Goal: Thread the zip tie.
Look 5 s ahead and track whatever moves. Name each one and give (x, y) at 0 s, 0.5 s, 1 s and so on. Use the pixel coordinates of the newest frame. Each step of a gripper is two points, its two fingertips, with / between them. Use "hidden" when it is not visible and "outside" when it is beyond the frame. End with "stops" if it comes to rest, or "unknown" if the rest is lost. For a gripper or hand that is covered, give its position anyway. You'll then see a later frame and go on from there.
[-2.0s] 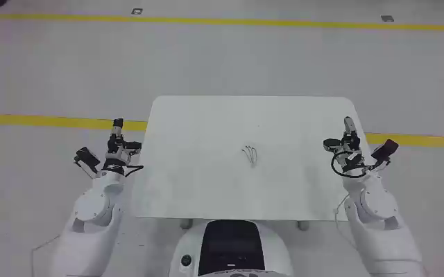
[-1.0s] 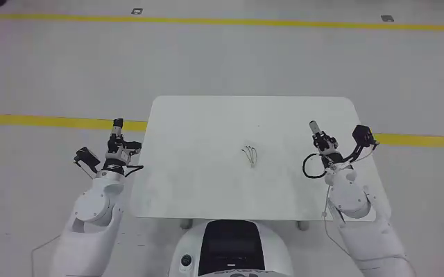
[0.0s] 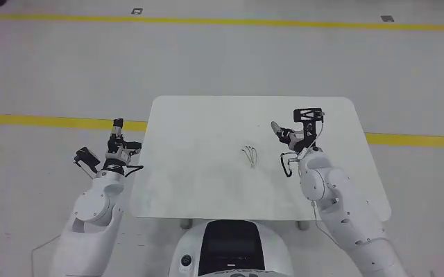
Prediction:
robot's right gripper: (269, 124)/(307, 122) (252, 136)/(289, 122) (250, 140)/(284, 120) (248, 150)/(279, 129) (237, 159)/(267, 142) (234, 158)/(265, 143) (231, 153)/(264, 145) (231, 155)/(263, 147) (233, 155)/(263, 146) (242, 153)/(255, 149) (244, 153)/(252, 151)

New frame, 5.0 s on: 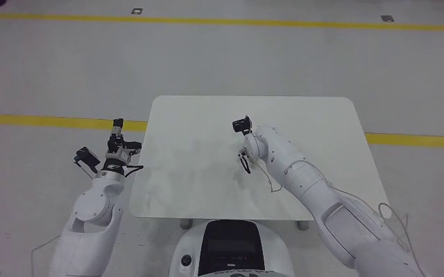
black zip tie: (248, 156) (248, 156) (247, 156) (247, 156) (246, 157) (246, 157) (239, 152) (245, 145) (243, 141) (242, 137) (241, 133)
robot's right gripper: (244, 153)/(252, 151) (248, 154)/(249, 153) (247, 154)/(249, 153) (245, 152)/(249, 151) (244, 155)/(249, 153) (248, 156)/(248, 156) (245, 149)/(245, 149) (249, 144)/(250, 144) (249, 147)/(250, 147) (241, 133)/(242, 133) (242, 130)/(242, 130)

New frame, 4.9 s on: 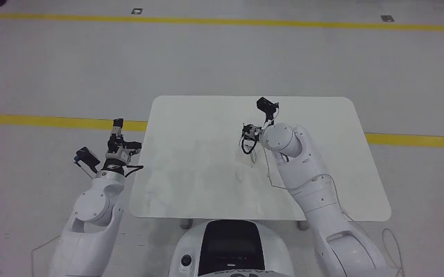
black zip tie: (241, 134) (241, 129) (243, 126) (245, 125) (243, 125) (238, 125) (229, 127) (225, 128) (224, 127) (223, 128) (222, 129)
robot's left gripper: (134, 144)/(118, 120) (117, 126)/(112, 110) (106, 120)/(134, 118) (140, 123)/(181, 147) (147, 117)/(186, 144) (174, 125)/(199, 156) (178, 125)/(201, 157) (189, 126)/(207, 158) (195, 120)/(211, 152) stops
robot's right gripper: (242, 130)/(242, 130) (241, 126)/(241, 126) (242, 122)/(243, 123) (246, 122)/(246, 122) (243, 120)/(244, 120) (240, 121)/(240, 121) (231, 122)/(231, 123) (225, 125)/(225, 125) (227, 123)/(227, 123) (220, 125)/(220, 125) (217, 126)/(217, 126)

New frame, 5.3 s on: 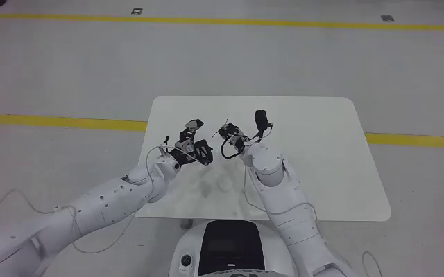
black zip tie: (221, 129) (219, 131) (215, 132) (213, 134) (213, 134) (212, 134) (210, 134) (210, 134) (203, 131) (192, 133) (182, 138)
robot's left gripper: (196, 118)/(211, 149) (206, 127)/(212, 141) (208, 131)/(211, 137) (209, 132)/(211, 136) (210, 134)/(210, 135) (208, 135)/(208, 135) (206, 135)/(206, 135) (206, 135)/(206, 135) (202, 131)/(202, 132) (180, 128)/(181, 129) (179, 139)/(179, 140)
robot's right gripper: (222, 125)/(222, 125) (220, 127)/(220, 128) (217, 128)/(217, 128) (215, 129)/(215, 130) (215, 130)/(215, 130) (219, 119)/(227, 138) (219, 117)/(229, 143) stops

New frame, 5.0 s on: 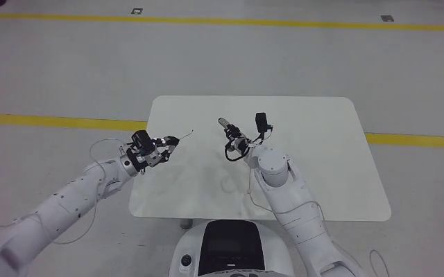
black zip tie: (182, 138) (181, 139) (186, 127) (191, 114) (195, 126) (197, 135) (189, 141) (185, 150) (188, 156) (189, 161) (187, 162)
robot's left gripper: (179, 139)/(179, 140) (178, 140)/(178, 141) (178, 116)/(179, 116) (188, 116)/(188, 117) (194, 129)/(194, 129) (196, 136)/(197, 136) (188, 142)/(188, 142) (185, 150)/(185, 150) (186, 157)/(186, 158) (192, 161)/(193, 161) (188, 166)/(189, 166)

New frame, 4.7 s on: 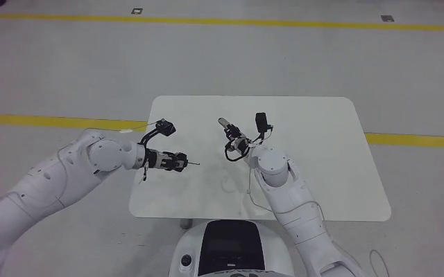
black zip tie: (188, 163) (186, 161) (186, 160) (187, 158) (189, 156) (193, 154) stops
robot's right gripper: (219, 117)/(229, 143) (219, 117)/(229, 143) (219, 117)/(229, 143) (213, 122)/(220, 145) (209, 129)/(214, 151) (221, 138)/(216, 159) (218, 137)/(214, 156) (220, 141)/(213, 161) (211, 148)/(208, 157) (208, 153)/(207, 155) (206, 154)/(206, 157)

